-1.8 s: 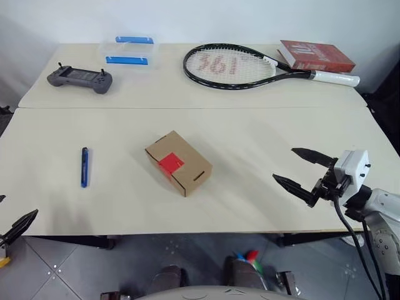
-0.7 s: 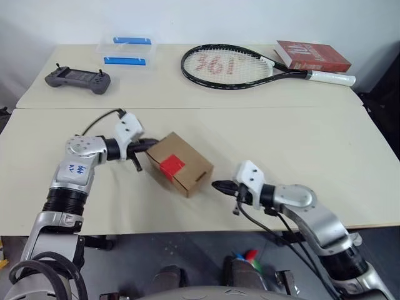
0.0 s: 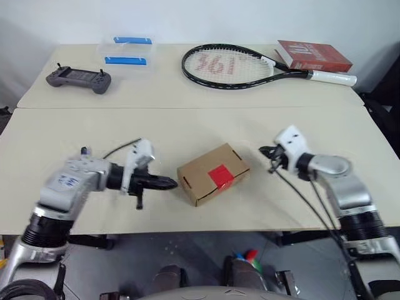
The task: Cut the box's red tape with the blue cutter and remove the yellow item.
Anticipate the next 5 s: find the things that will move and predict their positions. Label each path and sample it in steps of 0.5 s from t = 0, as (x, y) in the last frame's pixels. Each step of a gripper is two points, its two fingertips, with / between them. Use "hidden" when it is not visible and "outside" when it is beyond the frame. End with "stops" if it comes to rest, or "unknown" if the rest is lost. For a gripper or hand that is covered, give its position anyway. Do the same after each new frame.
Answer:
cardboard box with red tape: (213, 174) (214, 174) (235, 169) stops
blue cutter: (84, 167) (84, 167) (84, 167) (84, 167) (84, 167) (84, 167) (84, 167) (85, 167) (91, 168) (125, 181) (178, 205)
left gripper: (177, 183)/(176, 186) (187, 163)/(186, 166) (216, 186)/(215, 188) (214, 186)/(213, 189) (107, 192)/(121, 196) outside outside (75, 169)/(96, 177) (86, 173)/(96, 176) (120, 186)/(123, 188) (170, 207)/(170, 211)
right gripper: (259, 148)/(260, 151) (230, 190)/(231, 193) (249, 159)/(250, 163) (249, 153)/(250, 156) (254, 147)/(253, 168) (256, 145)/(253, 187) (255, 148)/(252, 188) (255, 147)/(252, 186) (258, 144)/(251, 184) (265, 144)/(257, 183) (262, 167)/(255, 205)

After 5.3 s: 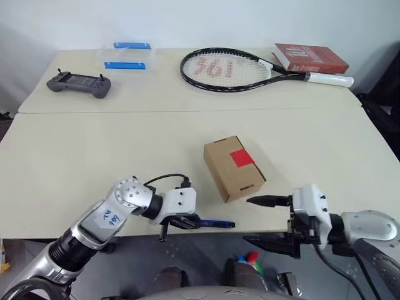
blue cutter: (209, 223) (219, 223) (219, 221) (218, 220) (219, 218) (221, 217) (222, 216) (223, 215) (222, 213) (222, 205) (222, 199)
left gripper: (200, 220)/(199, 226) (209, 221)/(208, 226) (209, 219)/(209, 225) (209, 219)/(210, 229) (211, 217)/(212, 227) (212, 215)/(212, 223) (213, 214)/(213, 219) (214, 213)/(213, 217) (215, 211)/(214, 216) (215, 202)/(214, 208) (217, 195)/(217, 202)
right gripper: (246, 200)/(242, 237) (235, 221)/(236, 224) (227, 216)/(228, 219) (229, 209)/(229, 211) (231, 211)/(232, 213) (231, 212)/(232, 215) (230, 213)/(232, 216) (233, 212)/(233, 215) (213, 209)/(214, 212) (234, 206)/(229, 212) (244, 202)/(237, 209)

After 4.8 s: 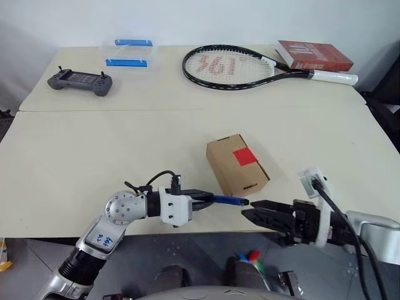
blue cutter: (221, 199) (223, 198) (225, 198) (226, 198) (226, 196) (294, 201) (331, 163) (296, 141) (285, 140) (274, 139) (273, 142)
left gripper: (214, 195)/(214, 202) (222, 194)/(221, 201) (225, 195)/(224, 202) (225, 195)/(224, 202) (224, 187)/(224, 209) (166, 179)/(170, 194) (224, 146)/(223, 148) (234, 150)/(233, 153) stops
right gripper: (250, 204)/(241, 212) (235, 199)/(231, 204) (229, 199)/(228, 202) (230, 199)/(229, 202) (234, 197)/(233, 200) (310, 204)/(308, 208) (346, 167)/(344, 172) (303, 142)/(301, 146) (292, 141)/(290, 145) (281, 140)/(279, 144) (279, 143)/(277, 147)

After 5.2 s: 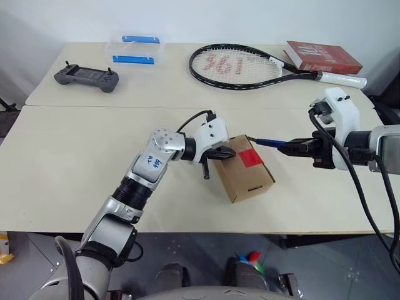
blue cutter: (273, 144) (274, 139) (274, 132) (271, 139) (269, 146) (273, 151) (279, 157) (278, 157) (284, 164) (301, 176) (331, 166)
left gripper: (236, 152)/(235, 155) (236, 152)/(234, 155) (235, 152)/(234, 156) (234, 152)/(233, 156) (234, 153)/(233, 156) (236, 154)/(235, 157) (240, 156)/(238, 159) (241, 157)/(240, 160) (243, 158)/(241, 162) (243, 160)/(242, 163) (225, 164)/(224, 167)
right gripper: (279, 145)/(277, 149) (280, 140)/(278, 144) (281, 133)/(279, 137) (278, 140)/(276, 145) (277, 147)/(275, 151) (281, 153)/(279, 157) (288, 159)/(286, 164) (287, 160)/(284, 165) (293, 166)/(290, 171) (315, 178)/(312, 184) (344, 171)/(341, 175)

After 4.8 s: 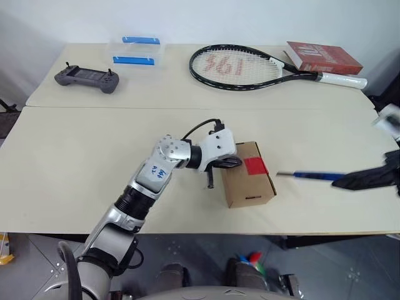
cardboard box with red tape: (247, 174) (244, 174) (242, 173) (242, 173) (221, 177) (214, 179) (214, 179) (214, 180) (214, 180) (219, 181) (220, 181)
blue cutter: (316, 176) (355, 151) (323, 167) hidden (323, 167) (323, 167) (323, 167) (323, 167) (323, 167) (323, 167) hidden
left gripper: (242, 161)/(241, 164) (199, 167)/(198, 170) (191, 172)/(190, 174) (202, 176)/(201, 178) (200, 177)/(199, 179) (191, 189)/(189, 191) (204, 157)/(203, 159) (215, 165)/(214, 167) (216, 167)/(215, 170) stops
right gripper: (334, 179)/(331, 184) (359, 159)/(356, 162) (347, 157)/(334, 164) (277, 161)/(277, 164) (241, 184)/(241, 187) (237, 184)/(238, 186) (254, 167)/(244, 174) (252, 170)/(237, 177) (250, 168)/(234, 177) (262, 175)/(246, 187) (276, 176)/(258, 185)

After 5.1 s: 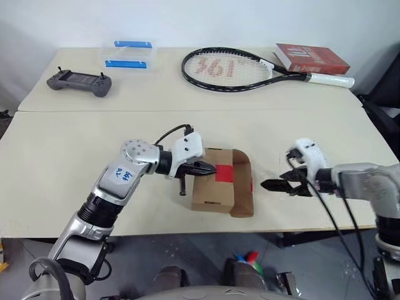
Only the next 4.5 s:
cardboard box with red tape: (220, 181) (218, 181) (219, 181) (219, 181) (221, 180) (257, 173) (288, 172) (296, 172) (294, 174) (292, 175)
blue cutter: hidden (317, 167) (317, 167) (317, 167) (319, 167) (321, 167) (324, 168) hidden hidden (327, 166)
left gripper: (217, 169)/(216, 172) (212, 169)/(211, 172) (213, 169)/(212, 172) (213, 169)/(212, 172) (213, 167)/(212, 170) (236, 165)/(235, 168) (262, 177)/(261, 179) (263, 182)/(262, 185) (260, 178)/(259, 181) (266, 165)/(265, 167)
right gripper: (279, 176)/(260, 184) (246, 179)/(244, 181) (232, 184)/(231, 186) (234, 185)/(232, 187) (236, 185)/(234, 187) (272, 171)/(270, 173) (302, 162)/(300, 165) (308, 161)/(306, 163) (303, 165)/(302, 168) (300, 169)/(298, 171)

